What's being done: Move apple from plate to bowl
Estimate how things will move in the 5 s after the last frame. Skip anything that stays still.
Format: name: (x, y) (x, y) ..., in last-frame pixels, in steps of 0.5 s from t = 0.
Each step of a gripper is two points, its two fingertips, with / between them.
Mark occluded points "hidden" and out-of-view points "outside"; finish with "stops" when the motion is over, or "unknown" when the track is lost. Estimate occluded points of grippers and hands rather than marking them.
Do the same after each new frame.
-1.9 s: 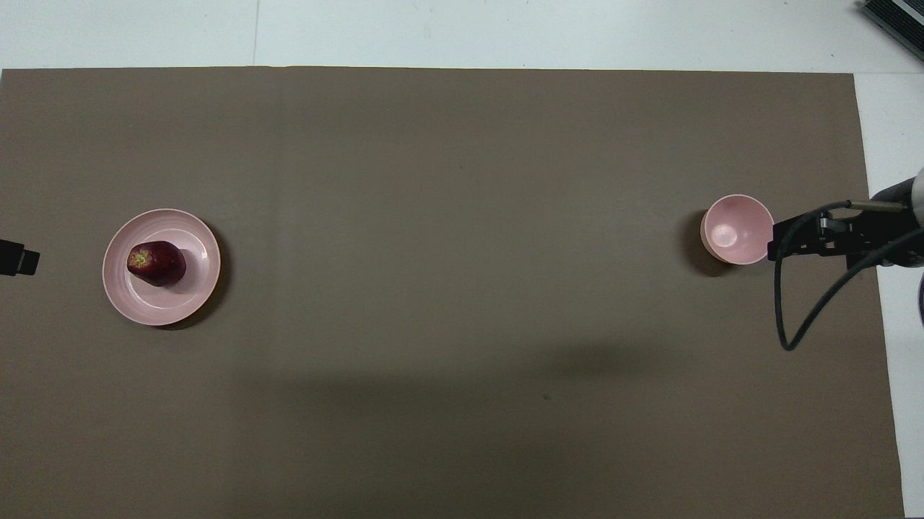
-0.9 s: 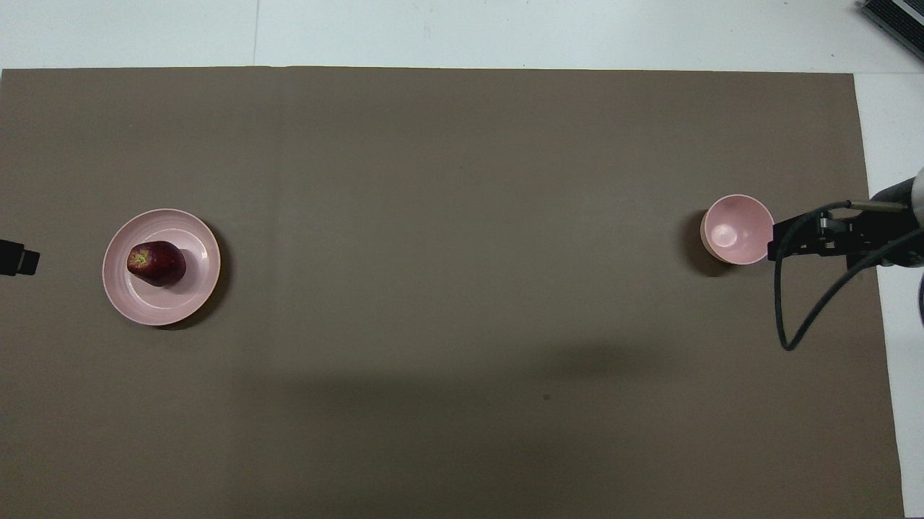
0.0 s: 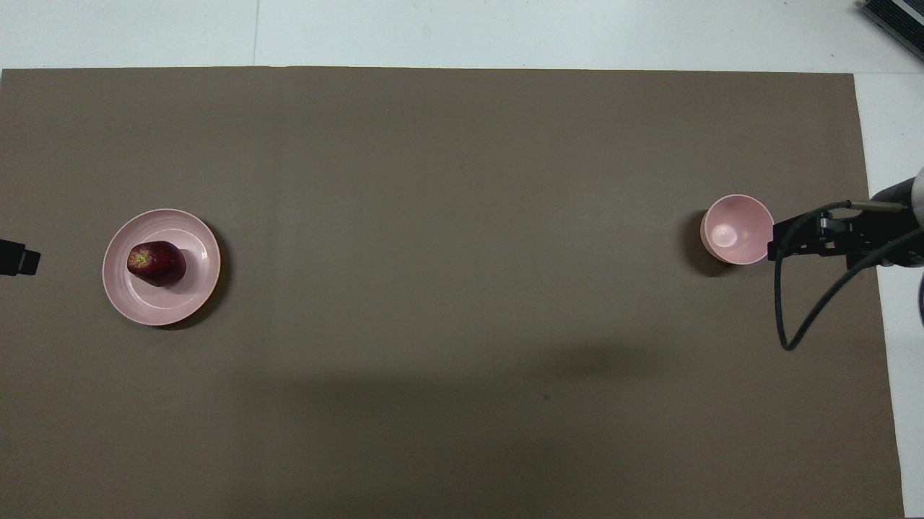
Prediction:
dark red apple: (156, 262) (156, 262) (156, 262) (156, 262) (156, 262) (156, 262) (156, 262) (157, 264) (157, 268) (158, 258) (190, 243)
robot's left gripper: (26, 262)/outside (29, 262)/outside (61, 259)/outside (127, 265)/(55, 253) (142, 258)/(76, 250) (141, 254)/(81, 250) (170, 254)/(115, 250) (179, 253)/(129, 251) (175, 259)/(134, 258) (169, 247)/(126, 246) (224, 223)/(183, 227)
robot's right gripper: (848, 261)/(773, 252) (848, 261)/(773, 252) (848, 261)/(773, 252) (848, 261)/(773, 252) (848, 261)/(773, 252) (848, 261)/(773, 252) (849, 261)/(774, 252) (846, 273)/(771, 258) (816, 284)/(745, 264) (788, 301)/(720, 273) (779, 308)/(712, 277)

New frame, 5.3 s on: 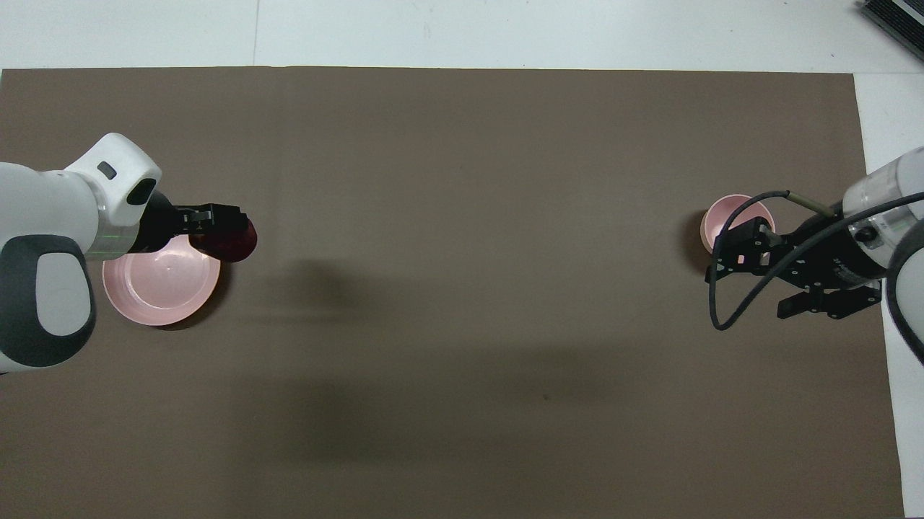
dark red apple: (224, 236) (342, 236) (389, 236) (434, 235) (448, 244) (456, 251) (458, 251) (460, 254) (482, 257) (550, 240) (583, 233)
robot's left gripper: (288, 215)/(249, 225) (366, 210)/(334, 229) (413, 205)/(383, 228) (442, 209)/(410, 232) (459, 221)/(427, 243) (467, 226)/(435, 249) (467, 224)/(435, 248) (467, 223)/(423, 251) (412, 237)/(359, 250) (302, 234)/(245, 231) (223, 228)/(156, 217)
robot's right gripper: (759, 314)/(696, 277) (668, 318)/(623, 263) (561, 309)/(534, 246) (508, 293)/(495, 225) (469, 285)/(464, 215) (456, 287)/(451, 218) (452, 281)/(448, 223) (453, 280)/(449, 222) (479, 291)/(467, 236) (556, 266)/(540, 214) (630, 246)/(601, 205)

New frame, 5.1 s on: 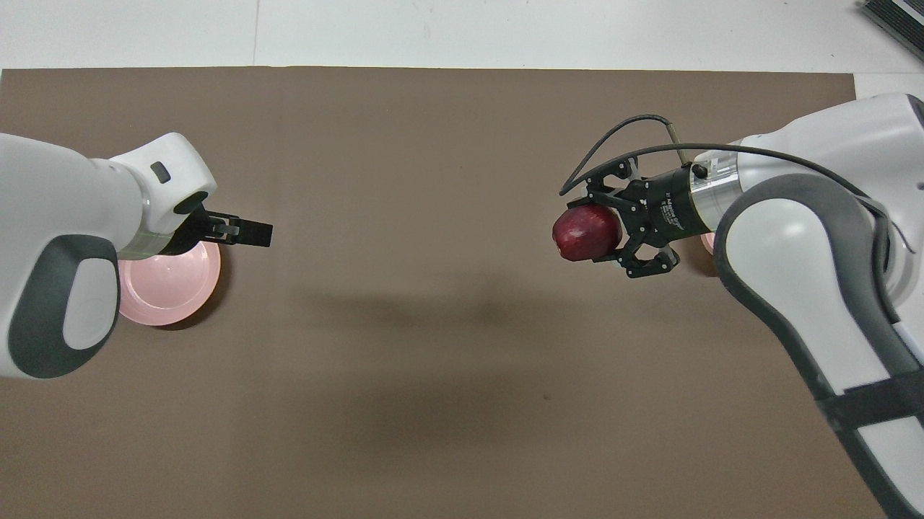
dark red apple: (586, 232) (689, 228) (740, 214) (754, 202) (748, 214) (734, 229) stops
robot's left gripper: (213, 227)/(143, 215) (125, 230)/(41, 220) (75, 234)/outside (57, 248)/outside (48, 248)/outside (50, 250)/outside stops
robot's right gripper: (639, 244)/(608, 205) (717, 224)/(672, 205) (789, 199)/(737, 190) (777, 208)/(729, 200) (760, 222)/(717, 214) (791, 219)/(734, 211) (822, 226)/(758, 224) (839, 257)/(765, 253) (857, 267)/(779, 262) (863, 248)/(785, 242) (862, 245)/(784, 239)

